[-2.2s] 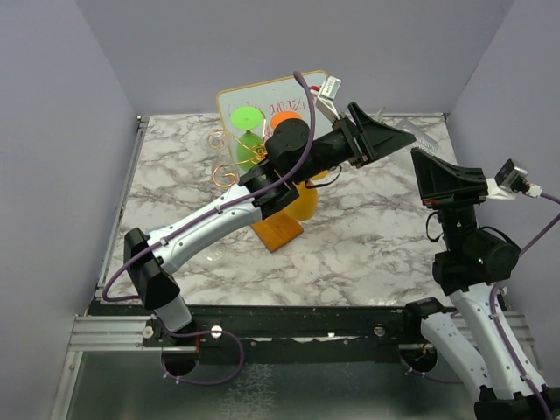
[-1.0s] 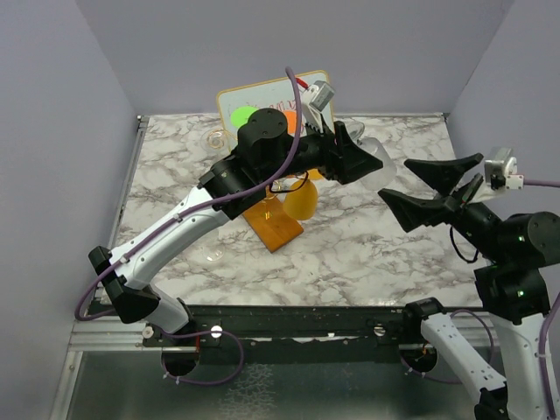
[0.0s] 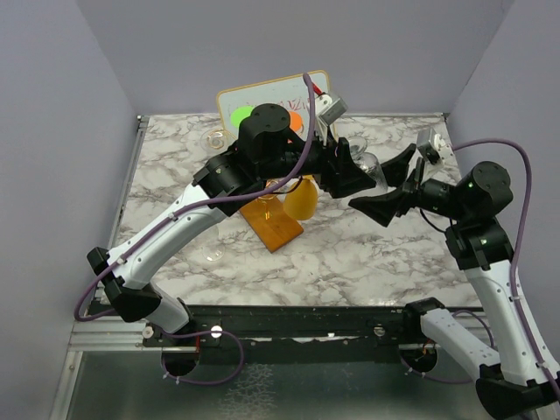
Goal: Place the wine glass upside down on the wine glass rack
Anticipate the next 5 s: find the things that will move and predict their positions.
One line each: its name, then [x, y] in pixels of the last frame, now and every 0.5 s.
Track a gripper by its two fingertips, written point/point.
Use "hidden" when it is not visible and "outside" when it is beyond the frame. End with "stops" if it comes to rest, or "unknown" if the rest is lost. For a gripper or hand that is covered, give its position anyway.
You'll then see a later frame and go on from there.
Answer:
short ribbed clear goblet: [363, 169] [362, 170] [362, 173] [360, 175] [360, 175] [358, 177] [352, 175] [345, 172] [305, 201] [297, 202] [294, 202]
robot's left gripper: [361, 165]/[375, 181] [360, 166]/[373, 183] [360, 167]/[373, 184] [358, 170]/[372, 186] [359, 172]/[372, 188] [359, 171]/[371, 188] [348, 156]/[370, 179] [313, 135]/[339, 159] [214, 120]/[253, 131] [203, 133]/[245, 137] [204, 133]/[246, 137]
robot's right gripper: [351, 198]/[359, 172] [349, 200]/[356, 174] [350, 199]/[355, 175] [348, 200]/[353, 177] [346, 202]/[352, 175] [345, 200]/[350, 176] [331, 196]/[337, 172] [321, 193]/[330, 168] [289, 222]/[297, 198] [276, 220]/[289, 199] [276, 218]/[291, 200]

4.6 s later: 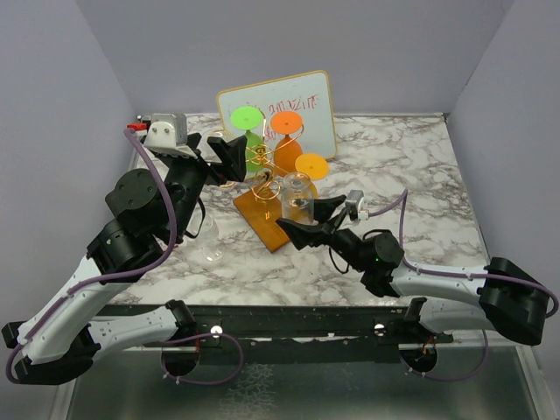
short ribbed clear goblet: [297, 200] [292, 201] [285, 195] [279, 192] [272, 194] [265, 196] [264, 203] [272, 202] stops
robot's left gripper: [203, 133]/[244, 137] [205, 133]/[246, 137] [204, 133]/[245, 137] [204, 133]/[245, 137] [204, 134]/[246, 138] [204, 134]/[245, 138] [203, 134]/[245, 138] [203, 134]/[245, 139] [203, 134]/[245, 139] [203, 134]/[245, 139] [189, 146]/[230, 151]
robot's right gripper: [278, 218]/[292, 199] [274, 218]/[289, 201] [266, 212]/[281, 194] [259, 209]/[274, 192] [253, 210]/[267, 193] [248, 218]/[260, 199] [248, 226]/[258, 205] [255, 224]/[266, 204] [261, 220]/[274, 201] [261, 219]/[279, 197] [271, 226]/[289, 204]

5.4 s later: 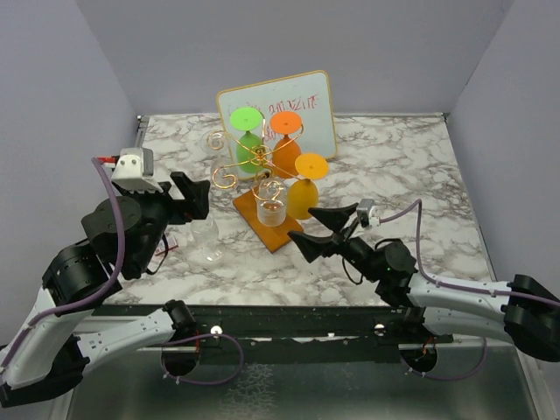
tall clear wine glass: [207, 236] [207, 236] [207, 236] [207, 236] [205, 229] [188, 201] [155, 153] [190, 129] [259, 99] [320, 93] [328, 101]
robot's left gripper: [174, 182]/[209, 181] [187, 228]/[209, 223] [186, 225]/[210, 219] [187, 219]/[199, 215] [196, 222]/[196, 222] [177, 210]/[177, 210] [133, 160]/[133, 160] [153, 134]/[153, 134] [233, 97]/[233, 97] [286, 89]/[286, 89] [295, 94]/[295, 94]
robot's right gripper: [290, 231]/[308, 209] [305, 218]/[320, 209] [305, 219]/[320, 211] [310, 217]/[322, 209] [313, 216]/[326, 208] [314, 203]/[331, 197] [301, 178]/[318, 173] [287, 167]/[299, 166] [308, 140]/[308, 149] [338, 109]/[329, 124] [357, 104]/[344, 115]

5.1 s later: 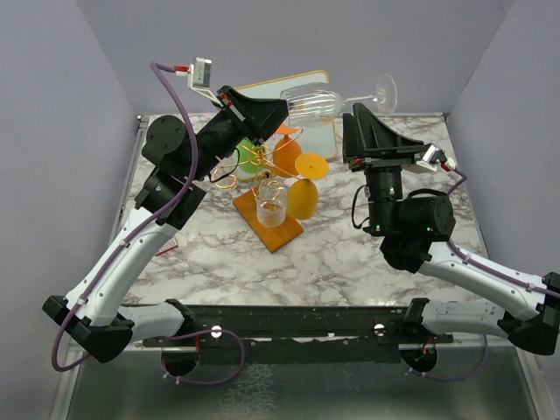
tall clear wine glass: [329, 102] [318, 116] [317, 126] [311, 144] [282, 192] [268, 213] [266, 219] [267, 224] [261, 228] [239, 228] [219, 220]
robot's left gripper: [293, 99]/[293, 99] [284, 114]/[284, 114] [267, 134]/[275, 137] [219, 166]/[240, 186] [257, 169]/[271, 194] [278, 198]/[281, 207] [278, 205]/[280, 212] [281, 214]/[281, 216] [276, 216]/[276, 216] [251, 214]/[251, 214] [228, 213]/[228, 213]
robot's right gripper: [358, 104]/[347, 112] [357, 99]/[352, 102] [354, 100]/[354, 100] [349, 113]/[349, 113] [283, 163]/[283, 162] [259, 188]/[259, 186] [262, 193]/[262, 192] [261, 201]/[261, 199] [263, 213]/[262, 195] [265, 211]/[266, 183] [285, 209]/[286, 178]

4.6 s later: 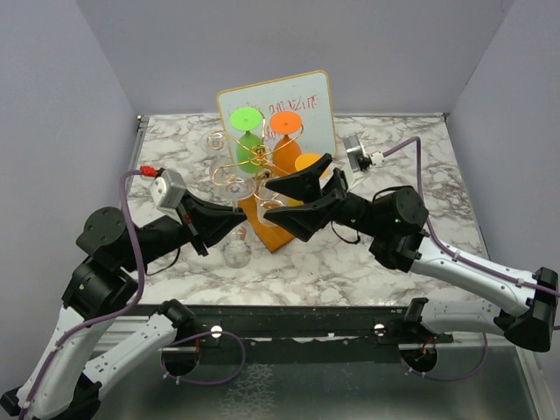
tall clear wine glass: [236, 228] [221, 221] [235, 222] [238, 209] [236, 203] [234, 197] [230, 193] [229, 194] stops
robot's left gripper: [247, 212]/[247, 212] [231, 216]/[231, 216] [247, 214]/[247, 214] [247, 198]/[247, 198] [249, 193]/[249, 193] [241, 185]/[241, 185] [229, 181]/[229, 181] [229, 187]/[229, 187] [239, 192]/[240, 192] [230, 189]/[249, 197] [206, 198]/[235, 206]
robot's right gripper: [266, 211]/[266, 183] [287, 209]/[288, 178] [301, 210]/[303, 176] [302, 211]/[306, 177] [302, 212]/[306, 180] [304, 212]/[308, 180] [304, 212]/[308, 180] [304, 212]/[308, 180] [305, 213]/[309, 180] [308, 214]/[312, 181] [319, 214]/[324, 184]

